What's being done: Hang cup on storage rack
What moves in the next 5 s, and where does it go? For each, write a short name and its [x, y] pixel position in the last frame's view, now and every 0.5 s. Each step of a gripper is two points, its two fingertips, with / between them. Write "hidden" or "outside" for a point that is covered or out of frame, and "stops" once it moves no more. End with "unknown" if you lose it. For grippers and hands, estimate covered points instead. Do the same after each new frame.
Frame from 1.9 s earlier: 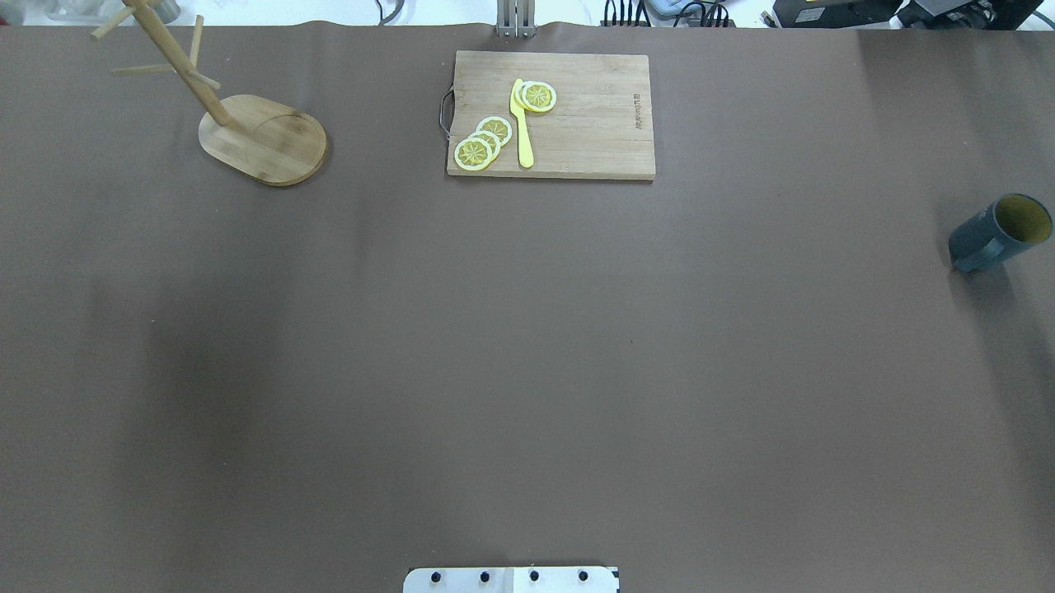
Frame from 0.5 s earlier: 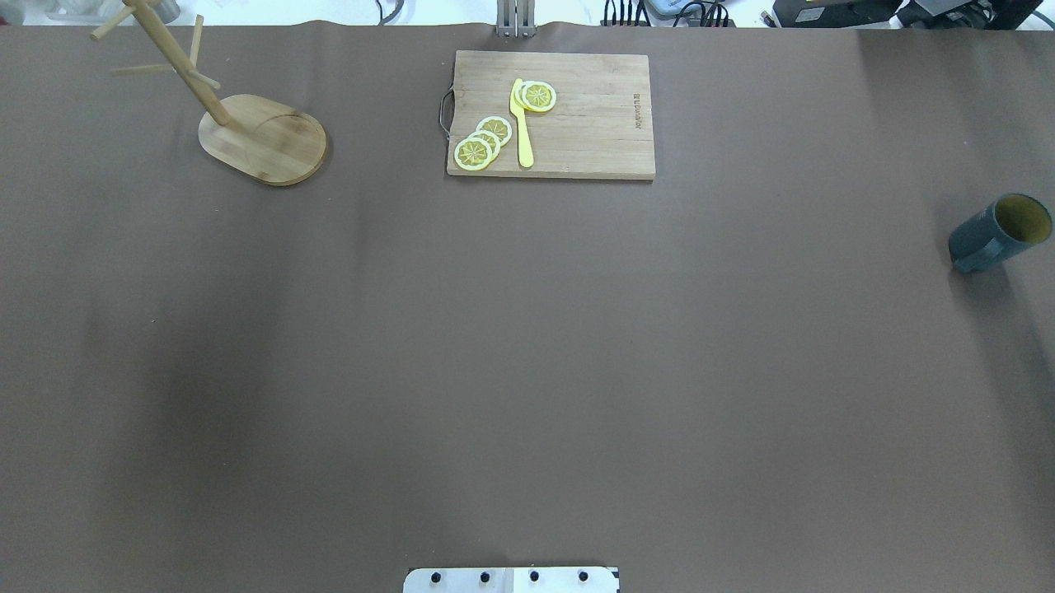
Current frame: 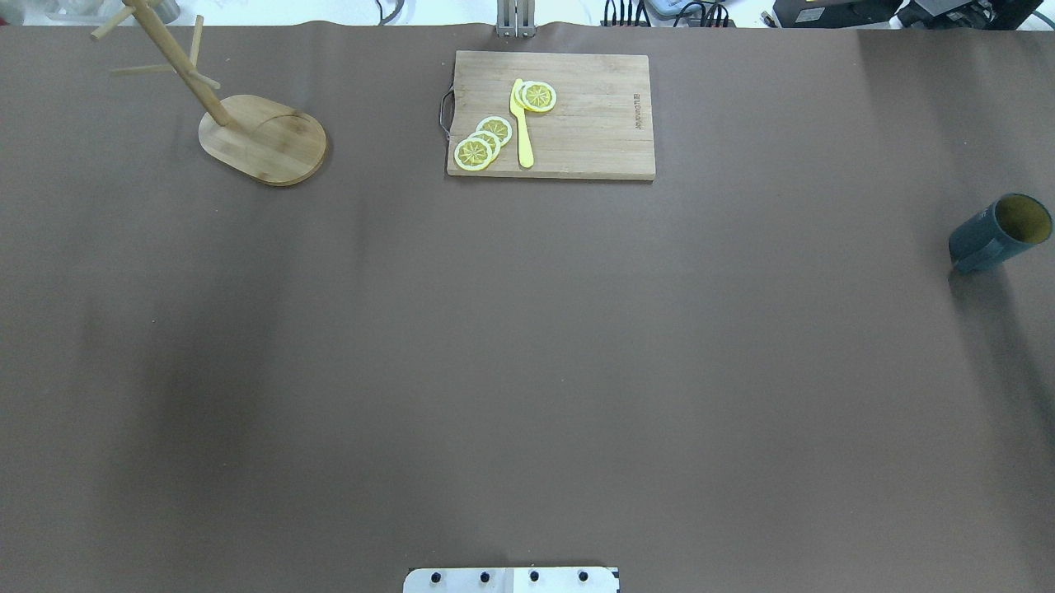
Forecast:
blue mug: [999, 232] [999, 232] [989, 224] [978, 214] [940, 195] [856, 170] [666, 194] [555, 263] [519, 319] [517, 326] [515, 334]
robot's right gripper: outside [1021, 223]/outside [997, 235]/[1046, 223] [989, 223]/[1009, 219] [977, 197]/[979, 197] [874, 168]/[877, 167] [691, 196]/[693, 196] [575, 266]/[578, 266] [542, 317]/[545, 318] [536, 330]/[541, 330] [525, 327]/[546, 329]

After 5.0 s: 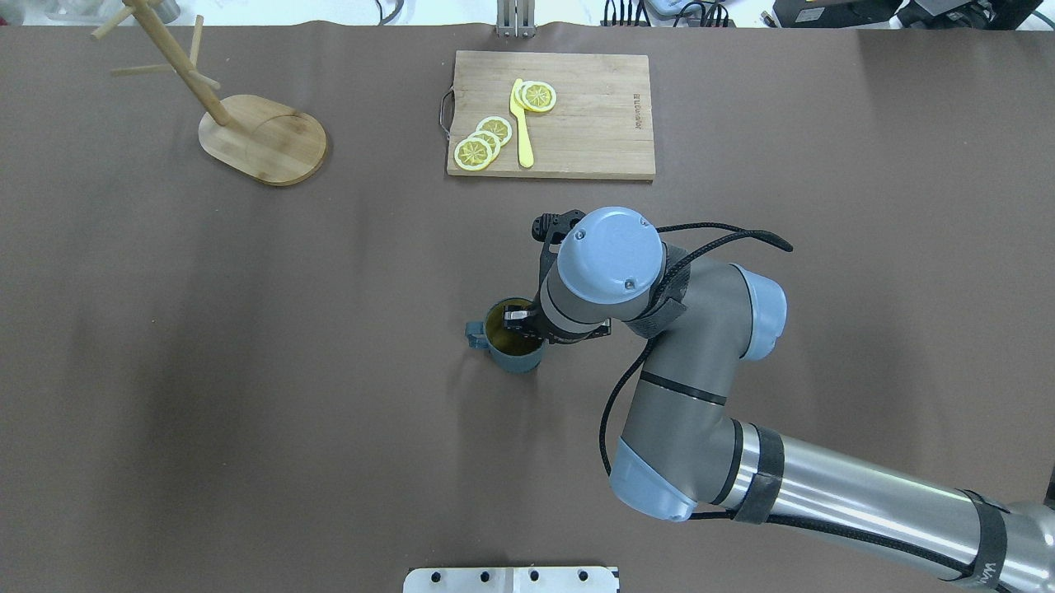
robot's left gripper: outside outside [50, 153]/[86, 182] [185, 158]/[209, 197] [313, 209]/[326, 254] [371, 238]/[376, 290] [393, 258]/[396, 312] [421, 274]/[425, 331] [434, 278]/[437, 334] [448, 290]/[451, 342] [461, 312]/[463, 363]
robot's right gripper: [522, 325]/[549, 326] [534, 268]/[599, 275] [633, 222]/[697, 232] [748, 203]/[812, 212] [907, 207]/[974, 213] [1025, 230]/outside outside outside outside outside outside

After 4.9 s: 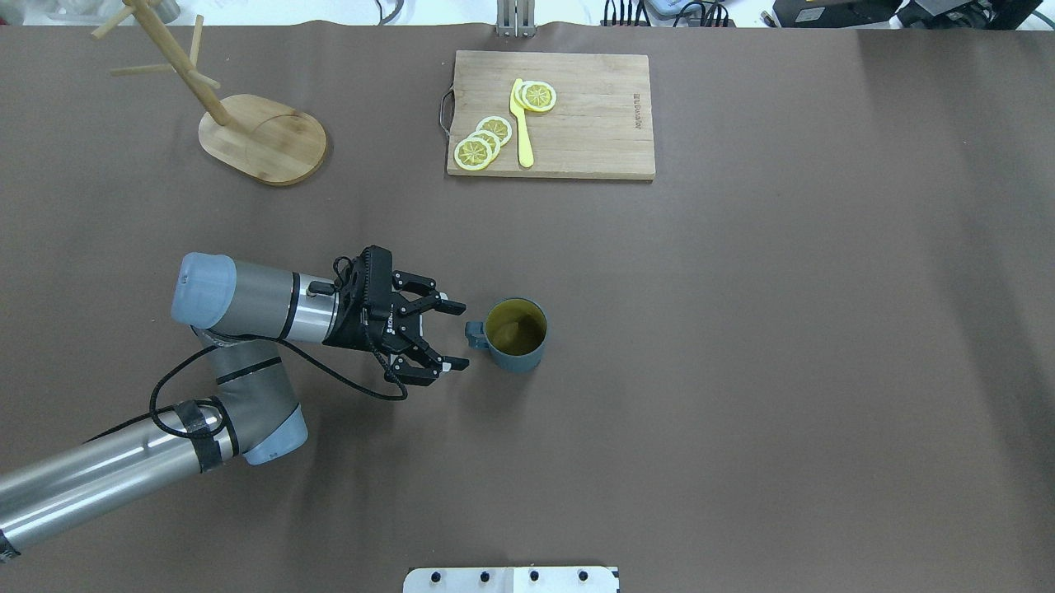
blue mug: [514, 334] [514, 334] [514, 333] [514, 331] [492, 285] [461, 221] [424, 153] [369, 92] [308, 32] [286, 7] hidden
robot's left gripper: [459, 311]/[461, 361] [472, 312]/[475, 357] [472, 318]/[475, 349] [472, 327]/[473, 342] [474, 326]/[476, 337] [448, 268]/[453, 276] [390, 185]/[396, 186] [337, 127]/[341, 121] [283, 63]/[283, 50] [254, 16]/outside [240, 0]/outside

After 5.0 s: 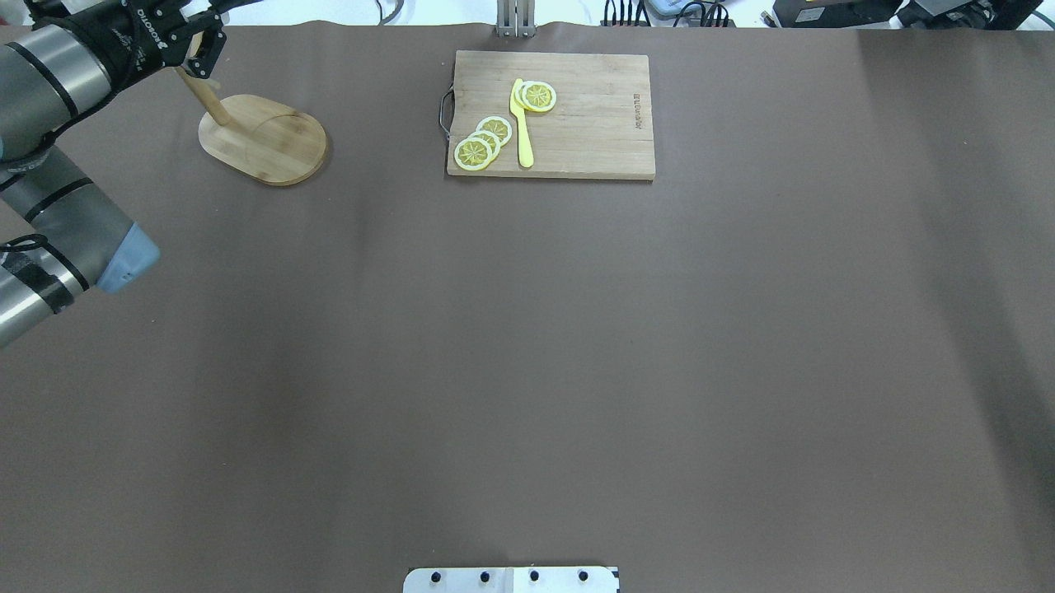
robot's left gripper: outside outside outside [184, 4]/outside [176, 15]/[165, 0] [184, 25]/outside [172, 47]/outside [100, 85]/[65, 18] [22, 96]/[44, 66] outside outside

